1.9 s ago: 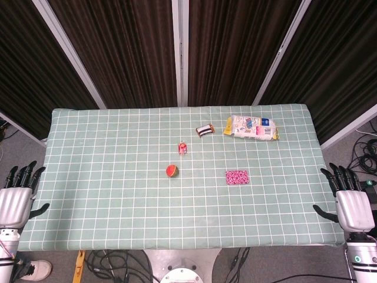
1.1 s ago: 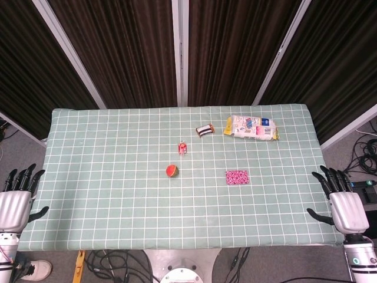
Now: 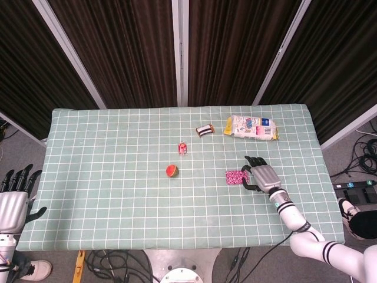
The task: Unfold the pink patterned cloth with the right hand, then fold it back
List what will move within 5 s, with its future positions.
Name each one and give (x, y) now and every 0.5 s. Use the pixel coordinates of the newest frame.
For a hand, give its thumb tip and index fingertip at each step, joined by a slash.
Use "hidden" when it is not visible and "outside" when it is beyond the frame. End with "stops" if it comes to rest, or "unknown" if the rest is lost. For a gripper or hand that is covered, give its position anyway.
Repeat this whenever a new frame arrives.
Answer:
pink patterned card: (237, 177) (237, 178) (240, 188) (241, 193) stops
pink patterned card: (237, 177) (237, 177) (238, 181) (238, 181) (238, 181) (235, 181) (223, 182) (216, 183) stops
right robot hand: (243, 178)/(242, 170) (238, 181)/(237, 173) (241, 193)/(240, 183) (242, 191)/(241, 183) (246, 188)/(246, 180) (247, 190)/(246, 183) (233, 190)/(233, 182) (225, 189)/(224, 180) (236, 188)/(232, 170) (238, 186)/(234, 169) (239, 185)/(236, 169)

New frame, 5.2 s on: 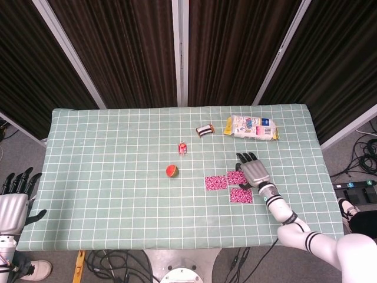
pink patterned card: (216, 183) (216, 183) (216, 183) (216, 183) (216, 183) (216, 183) (216, 183) (216, 183) (218, 182) (226, 186) (239, 192)
pink patterned card: (238, 177) (242, 183) (242, 192) (241, 193) stops
right robot hand: (239, 185)/(236, 169) (243, 190)/(242, 175) (242, 199)/(243, 184) (242, 201)/(241, 186) (242, 203)/(240, 186) (236, 200)/(234, 182) (222, 192)/(220, 175) (218, 191)/(216, 174) (221, 189)/(217, 174) (232, 192)/(226, 177) (244, 200)/(241, 184)

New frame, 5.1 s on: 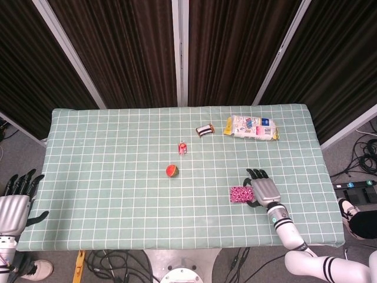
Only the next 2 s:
right robot hand: (247, 202)/(244, 186) (244, 202)/(243, 186) (243, 202)/(243, 187) (245, 204)/(243, 185) (265, 194)/(264, 174)

